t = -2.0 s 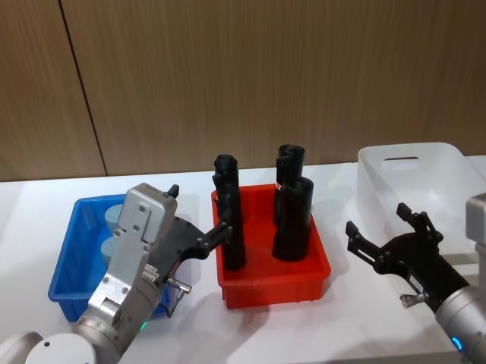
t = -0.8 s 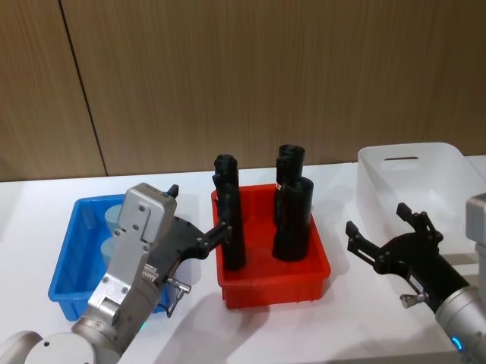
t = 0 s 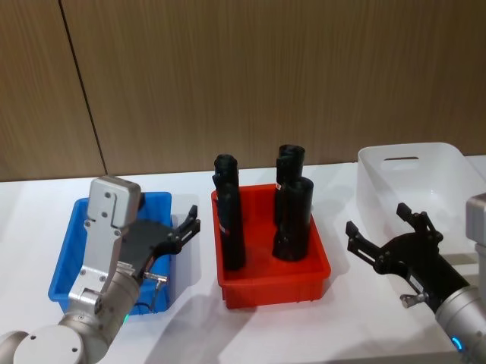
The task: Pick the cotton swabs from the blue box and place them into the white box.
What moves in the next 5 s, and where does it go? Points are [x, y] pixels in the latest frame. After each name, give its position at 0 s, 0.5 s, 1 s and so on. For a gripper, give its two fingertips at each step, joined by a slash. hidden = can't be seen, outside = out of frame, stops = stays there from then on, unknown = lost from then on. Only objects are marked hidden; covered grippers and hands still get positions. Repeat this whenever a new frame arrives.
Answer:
blue-lidded cotton swab jar: hidden [119, 262] [119, 262] [119, 262] [119, 262] [119, 261] [120, 261] [126, 248] [141, 215] [165, 186] [213, 162]
robot's left gripper: [141, 202]/[191, 214] [116, 213]/[165, 217] [95, 229]/[142, 228] [83, 243]/[129, 239] [83, 247]/[129, 244] [91, 245]/[135, 243] [98, 248]/[139, 247] [105, 242]/[135, 242] [119, 203]/[149, 207] [153, 166]/[183, 174] [199, 141]/[228, 151]

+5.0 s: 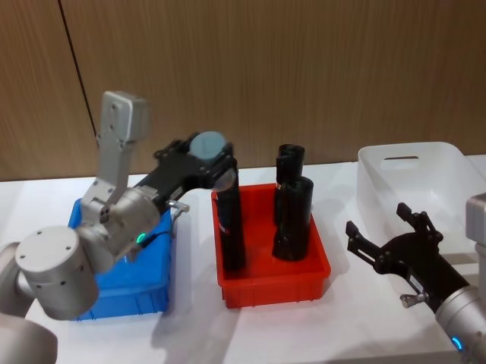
blue-lidded cotton swab jar: [213, 162] [266, 152] [317, 151] [341, 150] [350, 150] stops
robot's left gripper: [199, 141]/[228, 151] [255, 129]/[282, 141] [310, 126]/[335, 139] [332, 125]/[356, 137] [339, 124]/[362, 137] stops
robot's right gripper: [349, 224]/[398, 206] [349, 224]/[398, 206] [349, 224]/[398, 206] [349, 224]/[398, 206] [349, 224]/[398, 206] [351, 217]/[401, 196] [359, 208]/[411, 186] [350, 206]/[399, 181] [338, 199]/[387, 172] [337, 194]/[386, 165] [337, 189]/[386, 159]

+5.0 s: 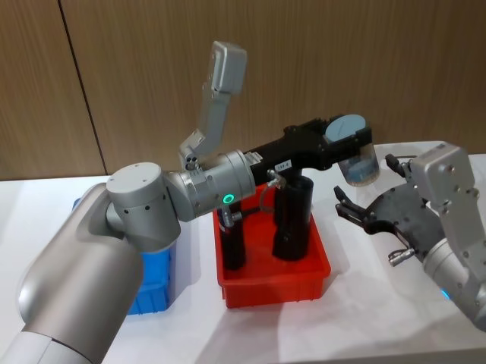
blue-lidded cotton swab jar: [352, 150] [352, 150] [352, 150] [352, 148] [352, 143] [352, 142] [359, 149] [385, 158] [418, 168] [428, 214] [452, 240]
robot's right gripper: [337, 189]/[386, 159] [334, 186]/[383, 155] [333, 181]/[377, 152] [339, 171]/[369, 152] [339, 165]/[369, 146] [338, 163]/[368, 144] [343, 172]/[373, 154] [368, 180]/[398, 165] [401, 184]/[431, 174] [420, 194]/[451, 187] [419, 197]/[464, 189]

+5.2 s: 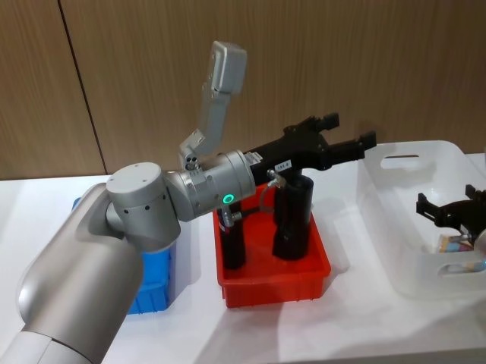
robot's left gripper: [335, 122]/[370, 141] [335, 122]/[370, 141] [307, 138]/[344, 158] [265, 159]/[305, 180] [228, 175]/[271, 197] [192, 188]/[239, 211] [175, 193]/[225, 216] stops
robot's right gripper: [420, 196]/[466, 188] [421, 195]/[467, 187] [408, 199]/[454, 189] [384, 208]/[430, 194] [357, 220]/[405, 203] [349, 224]/[398, 206] [349, 224]/[398, 206] [342, 224]/[389, 205] [326, 220]/[369, 199] [310, 212]/[349, 191] [299, 205]/[334, 186]

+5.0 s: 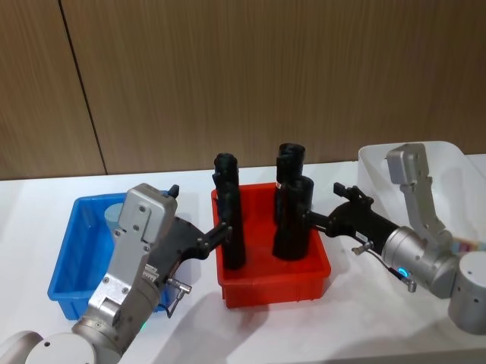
black trash bag roll: [293, 220] [293, 220] [293, 220] [293, 220] [293, 220] [292, 219] [297, 196] [323, 163] [372, 138] [425, 140] [439, 180]
robot's right gripper: [299, 205]/[334, 186] [291, 198]/[324, 180] [289, 193]/[321, 176] [287, 189]/[319, 174] [282, 191]/[311, 176] [282, 189]/[298, 180] [289, 166]/[302, 159] [320, 127]/[333, 121] [369, 99]/[385, 95] [431, 95]/[448, 92] [454, 117]/[472, 115]

